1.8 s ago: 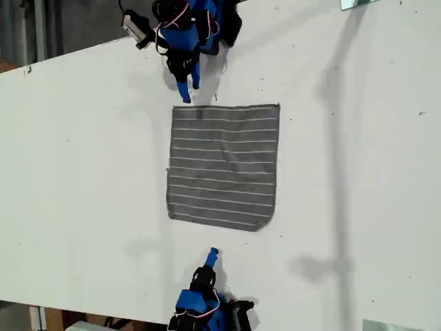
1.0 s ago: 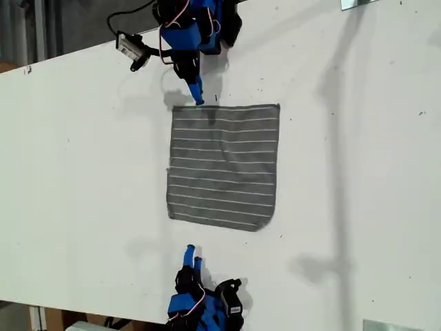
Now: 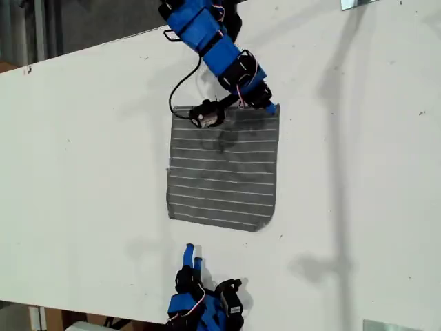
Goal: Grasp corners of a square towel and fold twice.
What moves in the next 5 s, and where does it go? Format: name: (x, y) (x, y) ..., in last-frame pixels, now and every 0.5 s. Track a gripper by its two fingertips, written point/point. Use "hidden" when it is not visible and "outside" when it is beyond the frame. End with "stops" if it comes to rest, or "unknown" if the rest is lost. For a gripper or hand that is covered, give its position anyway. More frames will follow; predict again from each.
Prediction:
left gripper: (274, 112)/(264, 106) (279, 122)/(270, 114) (281, 126)/(274, 118) (280, 125)/(275, 119) stops
right gripper: (190, 244)/(198, 258) (190, 244)/(199, 258) (192, 243)/(200, 257) (198, 244)/(205, 256) (223, 231)/(223, 249) (252, 224)/(247, 239) (268, 220)/(261, 232) (265, 219)/(260, 231) (262, 218)/(258, 229) (260, 219)/(258, 229) (260, 221)/(258, 228)

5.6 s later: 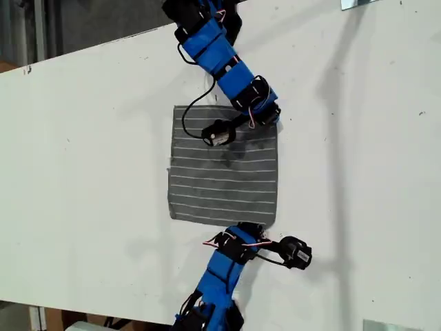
gray striped towel: (224, 165) (224, 165) (224, 165) (224, 167) (224, 167) (226, 166) (225, 165) (220, 166) (217, 167) (206, 165) (200, 161)
left gripper: (277, 121)/(273, 118) (277, 121)/(273, 118) (277, 121)/(273, 118) (277, 122)/(273, 118) (277, 122)/(273, 119) (279, 127)/(276, 125) (276, 130)/(273, 128) (263, 143)/(259, 140) (253, 142)/(249, 139) (222, 130)/(219, 126) (206, 113)/(204, 110)
right gripper: (260, 224)/(258, 228) (271, 208)/(269, 224) (272, 208)/(269, 223) (272, 219)/(270, 226) (271, 222)/(270, 226) (268, 214)/(267, 218) (262, 204)/(261, 208) (246, 194)/(245, 198) (236, 193)/(236, 197) (196, 204)/(196, 208) (180, 206)/(181, 210)

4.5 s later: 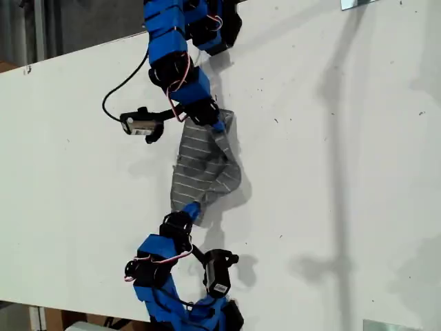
gray striped towel: (206, 165) (200, 162) (197, 158) (195, 162) (193, 168) (194, 172) (195, 173) (196, 175) (196, 175) (192, 170) (189, 147)
left gripper: (223, 131)/(220, 128) (207, 114)/(205, 111) (196, 105)/(196, 102) (192, 115)/(192, 111) (193, 120)/(194, 117) (199, 123)/(197, 116) (206, 125)/(200, 112) (214, 127)/(204, 109) (209, 129)/(200, 110) (203, 125)/(198, 114) (196, 103)/(196, 98)
right gripper: (197, 204)/(197, 208) (181, 206)/(182, 210) (172, 206)/(173, 210) (171, 208)/(171, 212) (175, 216)/(176, 220) (180, 216)/(180, 226) (185, 213)/(184, 230) (191, 210)/(188, 234) (186, 217)/(185, 242) (187, 221)/(186, 247) (188, 227)/(191, 252)

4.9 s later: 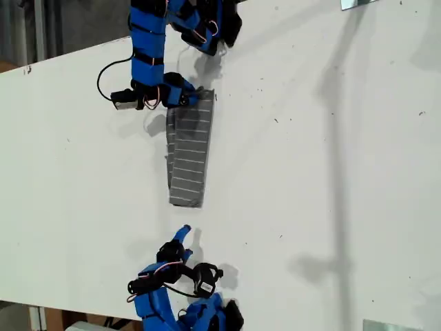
gray striped towel: (189, 146) (189, 150) (189, 155) (188, 159) stops
left gripper: (197, 101)/(197, 95) (191, 119)/(191, 115) (185, 138)/(184, 134) (179, 156)/(179, 153) (181, 163)/(181, 159) (191, 159)/(189, 151) (208, 141)/(202, 126) (224, 124)/(216, 102) (231, 110)/(224, 91) (238, 96)/(232, 81) (242, 90)/(235, 77)
right gripper: (188, 227)/(191, 252) (190, 229)/(194, 253) (192, 231)/(198, 255) (194, 232)/(201, 257) (195, 233)/(202, 257) (196, 233)/(203, 257) (195, 232)/(203, 257) (195, 231)/(203, 257) (193, 237)/(202, 258) (191, 242)/(201, 259) (204, 244)/(208, 258)

